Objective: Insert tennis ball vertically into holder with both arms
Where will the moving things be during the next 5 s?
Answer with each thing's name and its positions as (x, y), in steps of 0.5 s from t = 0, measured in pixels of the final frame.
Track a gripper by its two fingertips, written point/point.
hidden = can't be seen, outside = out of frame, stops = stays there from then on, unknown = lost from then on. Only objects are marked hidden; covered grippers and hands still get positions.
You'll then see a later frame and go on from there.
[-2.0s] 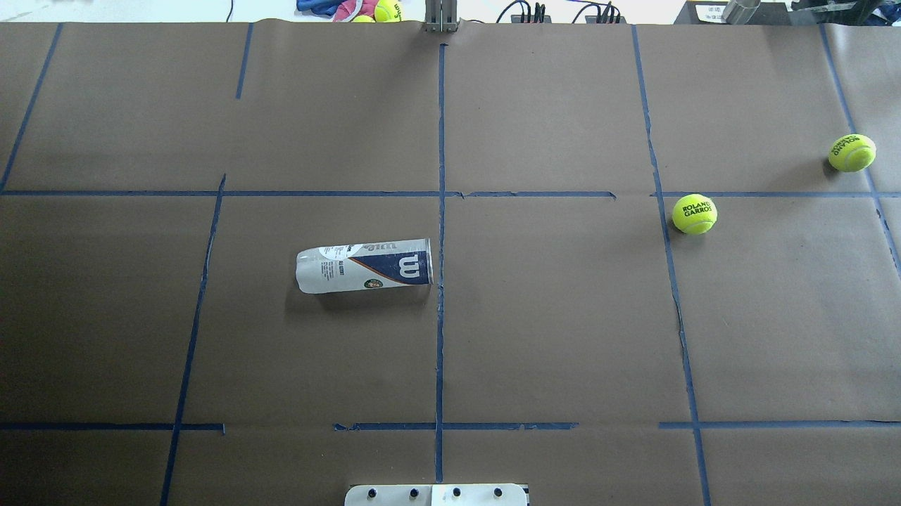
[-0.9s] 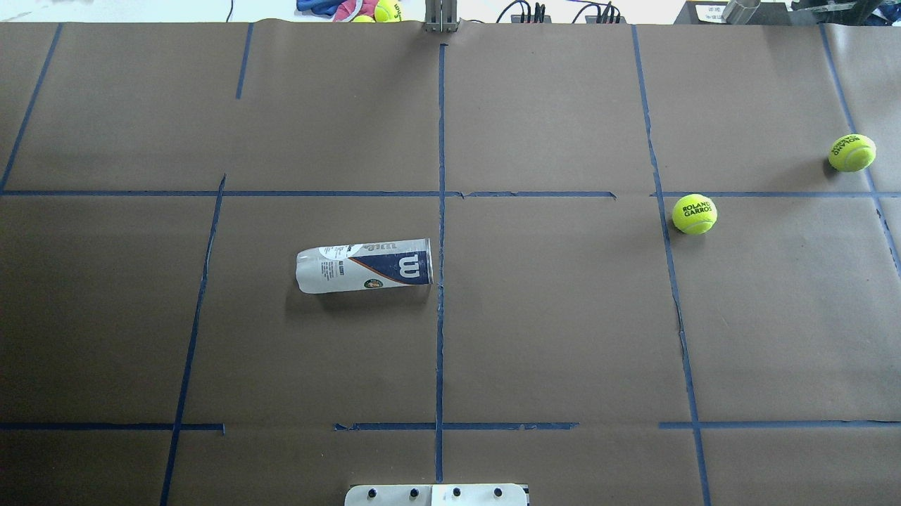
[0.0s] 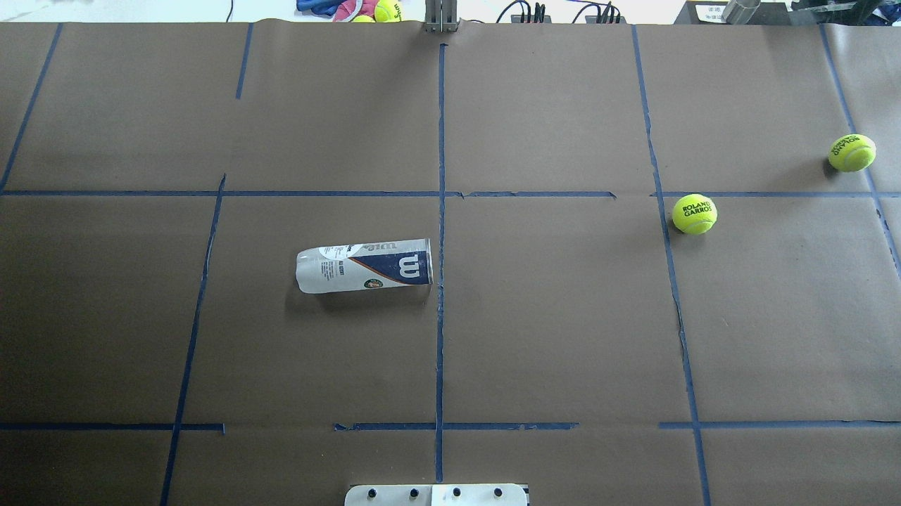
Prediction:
robot's left gripper: outside outside (25, 167)/(56, 197) (171, 143)/(193, 183) (293, 168)/(314, 216) (360, 198)/(377, 251) (380, 220)/(386, 274) (398, 225)/(401, 278) (403, 238)/(406, 290) stops
robot's right gripper: outside outside outside outside outside outside outside outside outside (895, 222)/outside (834, 207)/(880, 190)

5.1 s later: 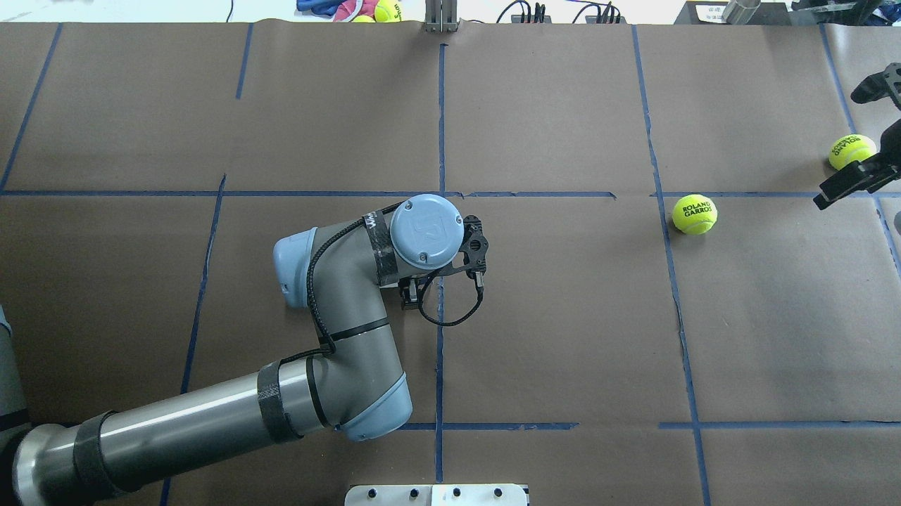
tennis ball can: (365, 266) (365, 266) hidden hidden (439, 214) (443, 206) (434, 210) (431, 213) (430, 215) (430, 219) (432, 229)
yellow tennis ball: (694, 214) (694, 214) (694, 214) (694, 214) (694, 214) (694, 214) (694, 214) (695, 214) (697, 214) (684, 203) (628, 169)
robot's left gripper: (399, 240)/(403, 290) (398, 242)/(402, 289) (409, 241)/(413, 280) (442, 200)/(454, 240) (446, 180)/(470, 217) (441, 169)/(470, 202) (428, 174)/(457, 206) (423, 182)/(452, 213) (422, 182)/(452, 213) (424, 186)/(453, 217) (424, 198)/(454, 228)
robot's right gripper: (819, 204)/(865, 189) (779, 205)/(824, 195) (775, 206)/(820, 196) (772, 202)/(817, 193) (748, 188)/(795, 183) (720, 182)/(769, 178) (693, 191)/(741, 185) (676, 212)/(723, 203) (673, 224)/(718, 214) (667, 216)/(701, 208) (607, 176)/(642, 172)

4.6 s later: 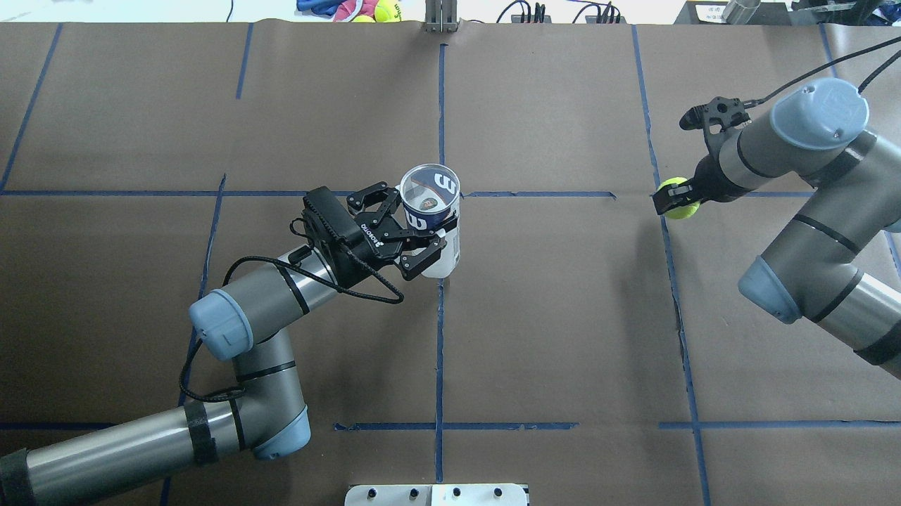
tennis ball can: (431, 221) (432, 232) (434, 238) (436, 245) stops
yellow tennis ball: (679, 198) (614, 161) (557, 178) (499, 197) (450, 214) (441, 215) (440, 247) (442, 275) stops
robot's left gripper: (425, 188)/(454, 219) (424, 200)/(454, 230) (424, 205)/(454, 236) (429, 212)/(458, 244) stops
robot's right gripper: (657, 208)/(690, 201) (592, 170)/(628, 167) (516, 167)/(558, 172) (452, 190)/(497, 198) (425, 215)/(471, 221) (415, 215)/(461, 221) (405, 212)/(470, 221) (426, 203)/(492, 212) (589, 159)/(650, 161) (760, 128)/(819, 119) (816, 137)/(866, 123)

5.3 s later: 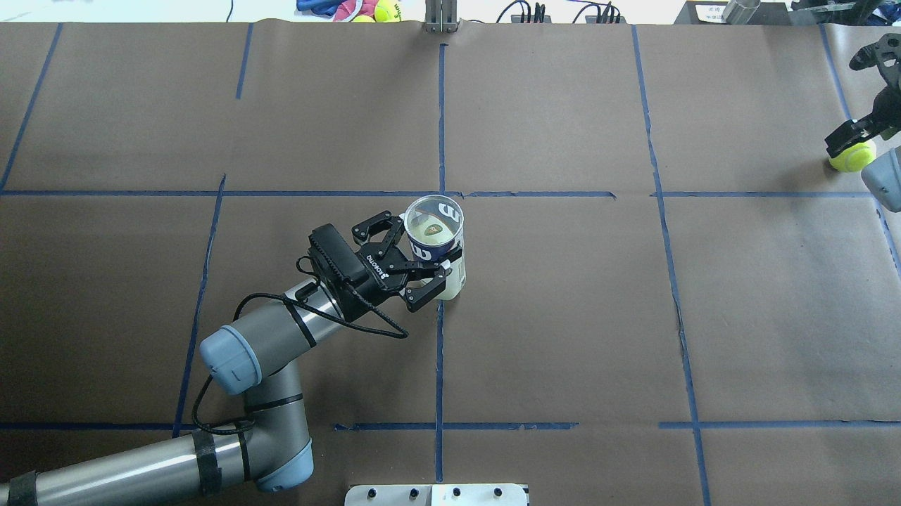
yellow tennis ball: (852, 153) (852, 153) (853, 153) (832, 128) (708, 134) (529, 176) (445, 190) (438, 207) (433, 228) (435, 246) (435, 251)
robot's right gripper: (831, 152)/(880, 136) (840, 161)/(888, 142) (831, 170)/(875, 150) (818, 149)/(850, 133) (686, 143)/(726, 136) (491, 180)/(539, 191) (411, 190)/(458, 203) (412, 207)/(459, 219) (405, 209)/(468, 225) (419, 204)/(486, 220) (466, 185)/(531, 199)

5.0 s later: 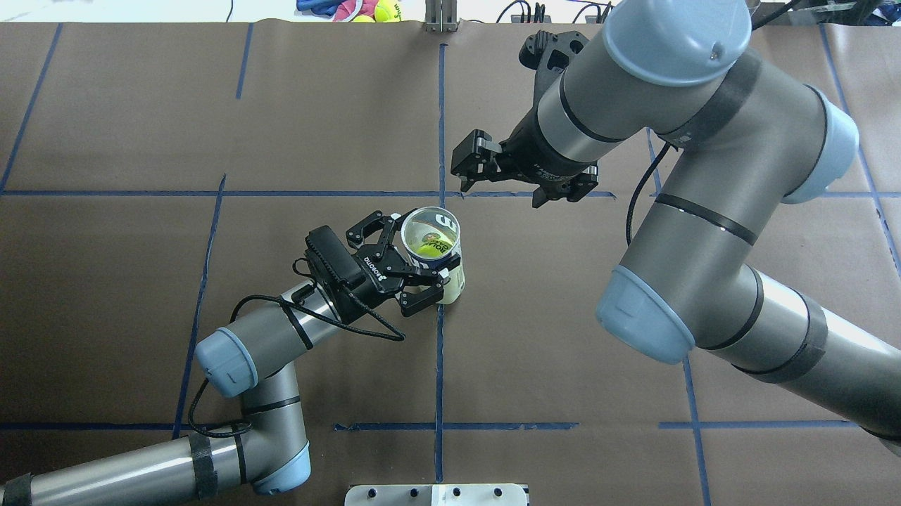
robot's left gripper: (423, 215)/(458, 254) (426, 208)/(464, 251) (432, 197)/(472, 242) (401, 144)/(444, 183) (306, 89)/(348, 118) (183, 54)/(224, 73) (75, 55)/(122, 71) outside/(31, 82) outside outside outside
robot's right gripper: (464, 186)/(529, 201) (473, 178)/(538, 193) (502, 154)/(566, 171) (569, 142)/(631, 154) (614, 140)/(675, 148) (681, 127)/(741, 130) (764, 126)/(824, 122) (853, 139)/outside outside outside outside

